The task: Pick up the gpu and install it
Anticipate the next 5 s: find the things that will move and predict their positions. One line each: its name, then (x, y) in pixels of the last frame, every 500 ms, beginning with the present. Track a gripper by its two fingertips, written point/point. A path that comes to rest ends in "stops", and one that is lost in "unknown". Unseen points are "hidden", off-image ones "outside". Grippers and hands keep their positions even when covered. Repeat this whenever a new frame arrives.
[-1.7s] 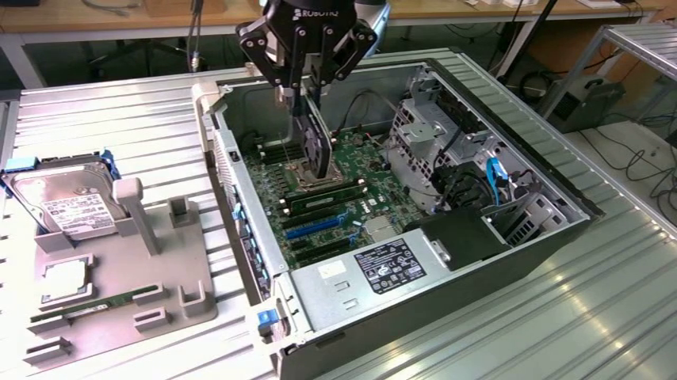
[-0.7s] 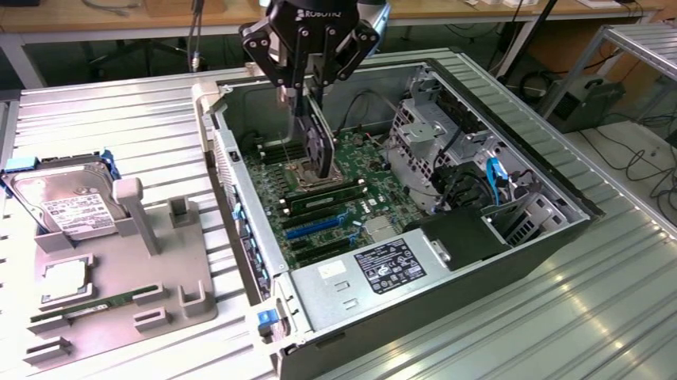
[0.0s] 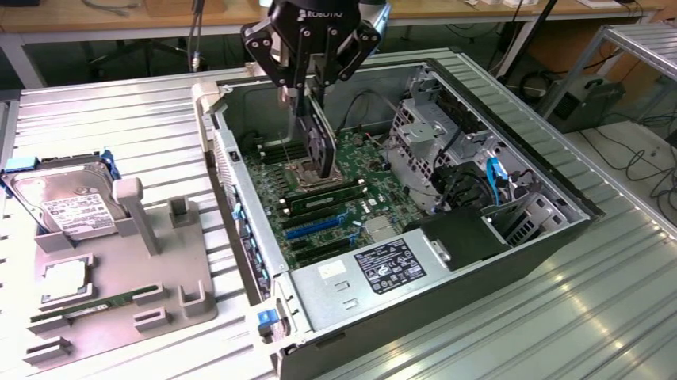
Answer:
graphics card: (313, 130) (314, 130) (316, 130) (316, 130) (317, 130) (317, 130) (339, 127) (353, 126) (357, 126) (360, 126) (364, 126)
gripper: (315, 109)/(301, 111) (316, 109)/(302, 111) (317, 109)/(303, 111) (318, 109)/(304, 111) (319, 109)/(305, 111) (320, 109)/(306, 111) (335, 111)/(321, 113) (355, 108)/(343, 110) (359, 107)/(346, 109) (362, 107)/(349, 109) (365, 106)/(353, 108)

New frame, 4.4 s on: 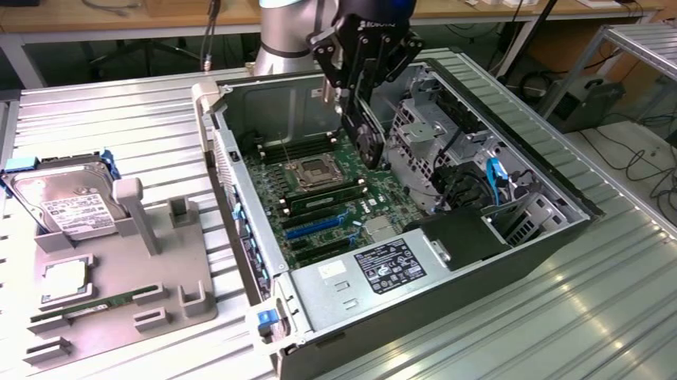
graphics card: (360, 126) (363, 126) (366, 126) (369, 127) (372, 128) (372, 128) (372, 129) stops
gripper: (361, 107)/(349, 109) (364, 106)/(352, 108) (368, 106)/(356, 107) (371, 107)/(359, 109) (373, 109)/(362, 111) (374, 111)/(362, 113) (373, 114)/(362, 115) (373, 116)/(362, 118) stops

